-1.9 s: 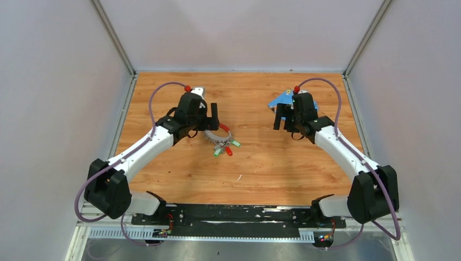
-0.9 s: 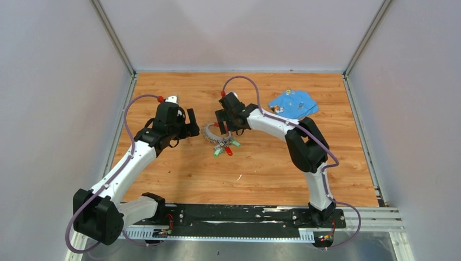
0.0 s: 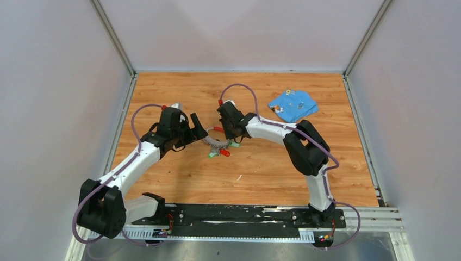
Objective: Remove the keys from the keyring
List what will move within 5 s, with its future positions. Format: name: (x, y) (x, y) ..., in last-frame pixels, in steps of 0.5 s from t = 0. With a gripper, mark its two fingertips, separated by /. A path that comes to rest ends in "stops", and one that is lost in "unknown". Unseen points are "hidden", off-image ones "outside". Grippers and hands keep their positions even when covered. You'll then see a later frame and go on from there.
metal keyring with red handle and tagged keys: (220, 141) (220, 143) (217, 145) (217, 142) (221, 134) (229, 117) (243, 111) (248, 106) (252, 107) stops
robot's left gripper: (189, 141)/(206, 133) (203, 139)/(215, 125) (209, 139)/(215, 126) (213, 139)/(215, 135) (219, 126)/(219, 126) (229, 110)/(229, 110) (242, 103)/(242, 103) (247, 97)/(247, 97) (252, 98)/(252, 98) stops
robot's right gripper: (229, 135)/(229, 135) (226, 134)/(226, 134) (217, 137)/(217, 137) (220, 142)/(220, 142) (233, 139)/(250, 129) (254, 134)/(266, 124) (253, 145)/(258, 134) (257, 155)/(261, 138) (255, 157)/(259, 139) (255, 151)/(260, 134) (254, 148)/(258, 136)

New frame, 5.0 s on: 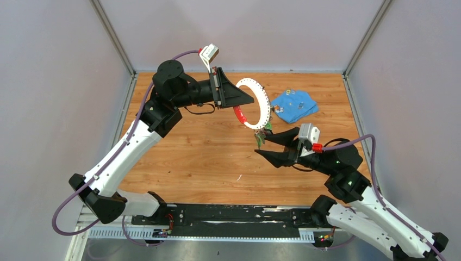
robot's right gripper: (255, 149)/(259, 136) (263, 152)/(268, 139) (259, 153)/(263, 140) (256, 145)/(260, 134) (252, 142)/(255, 134) (252, 137)/(254, 133) (254, 136)/(254, 136) (255, 140)/(255, 140) (255, 140)/(255, 140) (255, 138)/(255, 138) (253, 142)/(253, 142)

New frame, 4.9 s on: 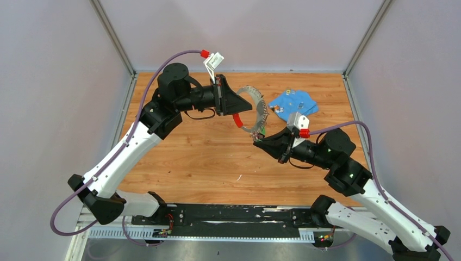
metal keyring with red handle and tagged keys: (251, 112) (251, 111) (248, 113) (247, 114) (248, 113) (250, 113) (251, 110) (253, 108) (254, 105) stops
robot's left gripper: (252, 106)/(252, 106) (252, 104)/(252, 104) (249, 105)/(249, 105) (248, 107)/(248, 107) (249, 106)/(249, 106) (252, 106)/(252, 106) (252, 102)/(252, 102) (253, 100)/(253, 100) (255, 99)/(255, 99) stops
robot's right gripper: (254, 141)/(254, 141) (254, 143)/(254, 143) (257, 140)/(257, 140) (257, 139)/(257, 139) (253, 143)/(253, 143) (253, 142)/(253, 142) (253, 139)/(253, 139) (256, 133)/(256, 133) (256, 129)/(256, 129) (257, 126)/(257, 126) (258, 124)/(258, 124)

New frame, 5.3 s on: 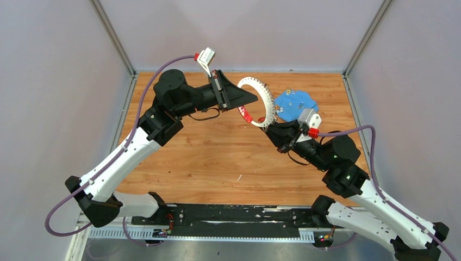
metal keyring with red handle and tagged keys: (258, 103) (258, 104) (259, 105) (259, 106) (259, 108) (260, 109) (260, 111) (259, 113) (259, 113) (258, 112) (254, 112)
robot's left gripper: (257, 97)/(257, 97) (258, 97)/(258, 97) (259, 98)/(259, 98) (260, 101)/(260, 101) (262, 102)/(262, 102) (262, 104)/(262, 104) (262, 106)/(262, 106) (262, 107)/(262, 107) (262, 107)/(262, 107) (260, 105)/(260, 105) (256, 105)/(256, 105)
robot's right gripper: (259, 123)/(259, 123) (260, 124)/(260, 124) (259, 126)/(259, 126) (258, 127)/(258, 127) (257, 130)/(257, 130) (257, 131)/(257, 131) (255, 134)/(255, 134) (254, 137)/(254, 137) (251, 140)/(251, 140) (253, 143)/(253, 143) (253, 147)/(253, 147)

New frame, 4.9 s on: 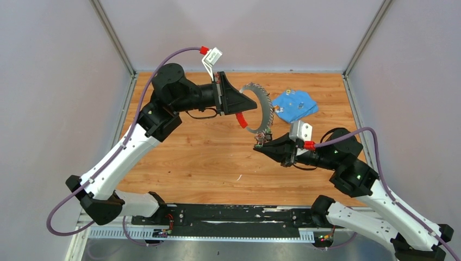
metal keyring with red handle and tagged keys: (255, 112) (251, 115) (247, 118) (244, 122) (241, 129) (238, 139) (238, 150) (239, 159) (239, 161) (238, 159) (238, 154)
robot's left gripper: (257, 104)/(257, 104) (252, 108)/(252, 108) (249, 111)/(249, 111) (247, 115)/(247, 115) (244, 125)/(244, 125) (238, 132)/(238, 132) (236, 140)/(236, 140) (232, 151)/(234, 150) (226, 151)/(232, 150) (223, 152)/(229, 153) (217, 151)/(223, 153)
robot's right gripper: (253, 146)/(253, 146) (253, 146)/(253, 146) (251, 145)/(251, 145) (249, 144)/(249, 144) (247, 145)/(247, 145) (245, 152)/(245, 152) (249, 159)/(249, 159) (248, 168)/(248, 168) (248, 170)/(248, 170) (244, 166)/(244, 166) (239, 153)/(239, 153)

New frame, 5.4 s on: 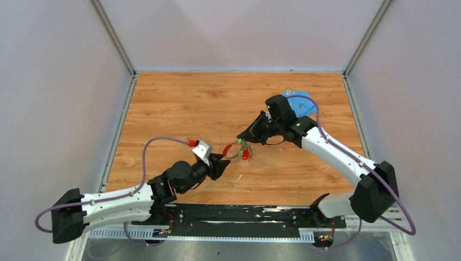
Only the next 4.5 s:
metal keyring with red handle and tagged keys: (237, 150) (239, 145) (241, 142) (237, 137) (233, 134) (233, 135) (234, 137) (236, 142) (237, 143) (238, 146)
robot's left gripper: (224, 155)/(230, 159) (233, 147)/(239, 153) (245, 147)/(251, 152) (242, 136)/(247, 139) (240, 128)/(244, 130) (241, 126)/(244, 128) (242, 129)/(242, 129) (244, 135)/(244, 135) (245, 137)/(245, 137) (231, 137)/(236, 141)
robot's right gripper: (239, 137)/(239, 137) (239, 131)/(239, 131) (238, 127)/(238, 127) (237, 125)/(237, 125) (236, 124)/(236, 124) (235, 125)/(235, 125) (235, 125)/(235, 125) (235, 128)/(235, 128) (235, 131)/(235, 131) (237, 133)/(237, 133)

